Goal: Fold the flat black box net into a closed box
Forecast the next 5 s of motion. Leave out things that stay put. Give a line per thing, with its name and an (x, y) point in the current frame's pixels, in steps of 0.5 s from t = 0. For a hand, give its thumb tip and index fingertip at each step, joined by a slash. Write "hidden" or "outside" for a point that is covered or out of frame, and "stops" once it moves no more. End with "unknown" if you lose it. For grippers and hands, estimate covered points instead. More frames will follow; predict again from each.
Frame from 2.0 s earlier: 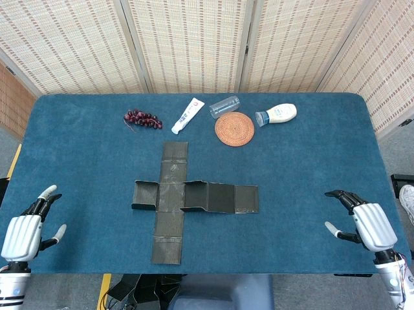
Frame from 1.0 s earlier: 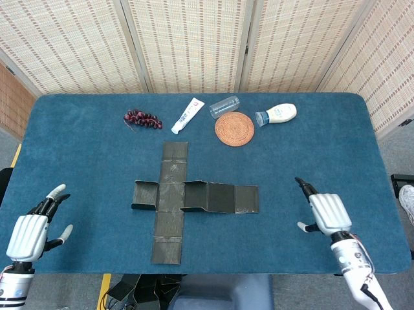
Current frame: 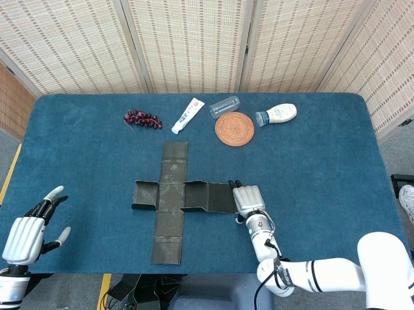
left robot hand: (69, 228)/(62, 187) (66, 227)/(59, 187) (64, 227)/(57, 187) (65, 226)/(58, 186) (79, 214)/(77, 176) (106, 200)/(114, 163) (123, 197)/(136, 159) (128, 198)/(142, 160) (135, 201)/(149, 161) (142, 202)/(151, 157) (152, 204)/(154, 158)
right robot hand: (237, 220)/(230, 181) (228, 215)/(221, 179) (222, 214)/(215, 179) (216, 213)/(210, 179) (216, 212)/(209, 179) (216, 212)/(208, 179) (216, 212)/(208, 180) (217, 212)/(208, 179) (217, 212)/(208, 179) (216, 210)/(206, 178) (211, 207)/(196, 177)

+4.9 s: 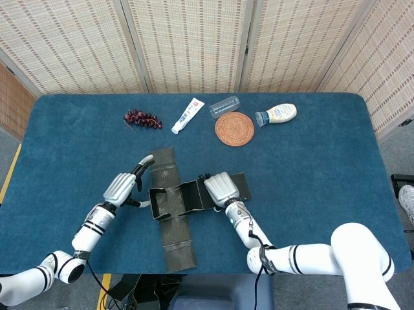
black cardboard box: (188, 201) (183, 204) (179, 205) (178, 206) (177, 206) (177, 208) (169, 204) (152, 184) (137, 166) (140, 166) (144, 168)
left robot hand: (150, 202)/(153, 156) (157, 212)/(159, 165) (159, 220)/(162, 175) (162, 227)/(167, 184) (163, 229)/(165, 191) (164, 230)/(164, 196) (157, 225)/(156, 193) (137, 205)/(132, 177) (121, 185)/(113, 162) (124, 184)/(116, 162) (134, 189)/(126, 164)
right robot hand: (214, 208)/(200, 177) (200, 205)/(183, 179) (191, 208)/(171, 185) (187, 209)/(166, 187) (186, 209)/(164, 187) (188, 210)/(165, 188) (195, 204)/(167, 176) (226, 197)/(208, 160) (240, 202)/(230, 162) (227, 214)/(216, 176) (199, 209)/(189, 180)

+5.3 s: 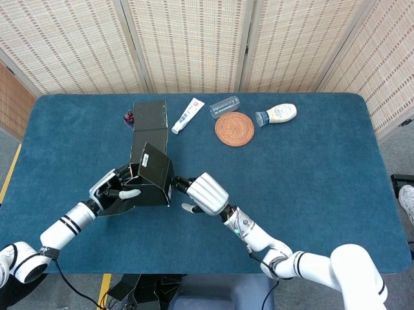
black cardboard box: (147, 169) (149, 172) (149, 174) (148, 175) (150, 174) (154, 177) (159, 185) (164, 191) (164, 194) (162, 195) (158, 196)
left robot hand: (140, 192)/(132, 165) (142, 195)/(135, 167) (144, 198)/(136, 170) (146, 201)/(136, 173) (146, 202)/(137, 171) (150, 207)/(143, 173) (154, 212)/(149, 178) (160, 221)/(156, 185) (160, 224)/(157, 188) (158, 225)/(156, 189) (156, 225)/(153, 190)
right robot hand: (182, 205)/(173, 183) (177, 200)/(169, 184) (172, 199)/(167, 185) (172, 198)/(166, 185) (177, 199)/(162, 177) (175, 199)/(154, 174) (177, 205)/(153, 183) (184, 209)/(160, 191) (184, 211)/(161, 196) (180, 213)/(157, 198) (174, 213)/(150, 199)

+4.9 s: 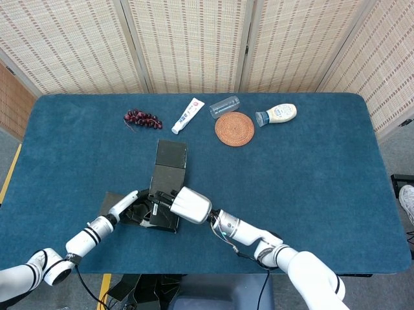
black cardboard box: (158, 196) (157, 196) (157, 196) (157, 195) (157, 195) (156, 196) (158, 195) (161, 194) (162, 192) (164, 191) (166, 191)
left robot hand: (156, 225)/(153, 190) (155, 225)/(152, 191) (154, 226)/(152, 191) (152, 226)/(151, 191) (152, 226)/(151, 190) (151, 225)/(151, 189) (152, 227)/(153, 189) (153, 227)/(155, 188) (154, 225)/(157, 187) (155, 224)/(158, 184) (154, 221)/(155, 178)
right robot hand: (175, 213)/(151, 198) (173, 214)/(147, 200) (171, 216)/(152, 206) (171, 218)/(154, 210) (170, 218)/(155, 211) (170, 218)/(155, 211) (171, 220)/(158, 214) (173, 222)/(160, 217) (174, 223)/(162, 217) (180, 219)/(162, 208) (194, 217)/(174, 190)

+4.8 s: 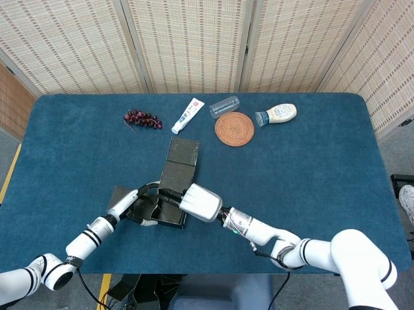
black cardboard box: (166, 191) (166, 191) (166, 191) (166, 191) (166, 183) (176, 170) (185, 170) (183, 177) (183, 175) (179, 174) (183, 176)
left robot hand: (157, 223)/(160, 182) (148, 218)/(148, 172) (141, 216)/(139, 169) (132, 213)/(129, 165) (120, 205)/(111, 157) (102, 191)/(83, 147) (109, 186)/(91, 142) (124, 182)/(111, 131) (130, 184)/(111, 131) (133, 181)/(112, 129) (142, 181)/(125, 124)
right robot hand: (185, 213)/(158, 196) (207, 223)/(198, 180) (194, 234)/(196, 191) (182, 232)/(192, 193) (177, 221)/(189, 186) (182, 205)/(201, 176) (195, 200)/(212, 178) (194, 208)/(210, 185) (194, 207)/(210, 183) (192, 208)/(208, 183) (191, 211)/(206, 182)

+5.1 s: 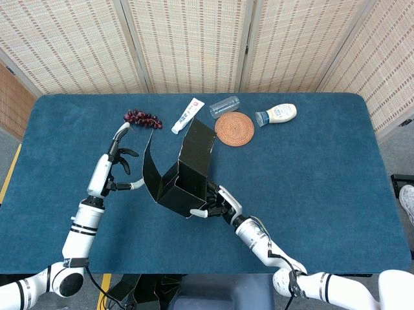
black cardboard box: (184, 176) (183, 178) (183, 180) (182, 183) (181, 185) (181, 187) (179, 189) stops
left robot hand: (144, 181)/(129, 123) (152, 187)/(153, 145) (159, 193)/(170, 160) (163, 199)/(179, 166) (161, 203)/(181, 163) (160, 205)/(182, 167) (159, 206)/(183, 169) (160, 211)/(184, 179) (161, 214)/(183, 191) (161, 217)/(179, 201) (164, 221)/(178, 209)
right robot hand: (191, 211)/(206, 182) (190, 215)/(204, 183) (191, 218)/(203, 184) (191, 221)/(202, 186) (191, 224)/(201, 188) (191, 225)/(200, 189) (190, 226)/(198, 191) (190, 225)/(198, 189) stops

